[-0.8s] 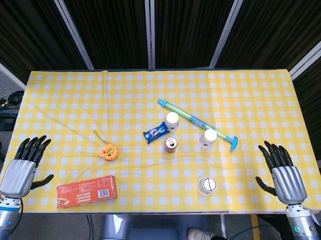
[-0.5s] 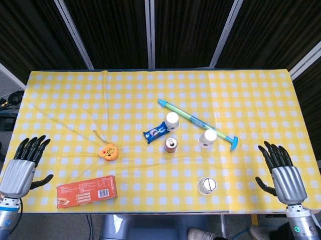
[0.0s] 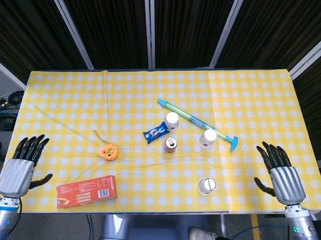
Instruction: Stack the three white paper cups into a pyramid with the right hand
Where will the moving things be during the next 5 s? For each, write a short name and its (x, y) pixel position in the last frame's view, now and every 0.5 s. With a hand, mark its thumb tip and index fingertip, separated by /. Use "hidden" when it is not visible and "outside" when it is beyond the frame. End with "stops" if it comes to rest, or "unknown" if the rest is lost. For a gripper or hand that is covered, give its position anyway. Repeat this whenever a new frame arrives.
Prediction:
white paper cup with black line: (207, 186) (207, 186) (207, 186) (207, 186) (207, 186) (207, 187) (203, 172) (199, 152) (193, 143) (193, 138) (193, 138)
left robot hand: (52, 175)/(49, 139) (51, 175)/(48, 139) (51, 175)/(48, 139) (52, 175)/(49, 139) (51, 174)/(48, 138) (52, 174)/(48, 138) (51, 173)/(47, 137) (49, 172)/(44, 135) stops
right robot hand: (255, 179)/(257, 146) (243, 195)/(238, 175) (231, 210)/(220, 184) (218, 202)/(208, 177) (214, 196)/(206, 175) (213, 194)/(206, 178) (209, 180)/(204, 164) (205, 159)/(201, 143) (198, 149)/(195, 134) (197, 144)/(193, 129) (198, 144)/(194, 125)

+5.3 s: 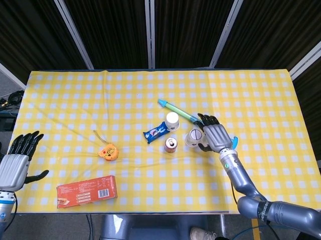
white paper cup: (172, 121) (172, 121) (172, 121) (172, 121) (172, 121) (171, 121) (174, 118) (190, 118) (204, 129) (203, 132) (205, 133)
left robot hand: (48, 171)/(43, 134) (47, 170)/(41, 134) (47, 170)/(41, 133) (47, 170)/(42, 133) (48, 170)/(42, 133) (48, 170)/(43, 134) (49, 170)/(44, 134) (50, 171)/(46, 135) (52, 173)/(49, 136) stops
right robot hand: (199, 145)/(194, 123) (187, 137)/(182, 115) (183, 131)/(177, 108) (179, 131)/(173, 109) (175, 130)/(169, 110) (173, 128)/(169, 112) (176, 123)/(173, 109) (194, 125)/(190, 109) (208, 136)/(204, 120) (207, 138)/(203, 122) (208, 139)/(204, 123)

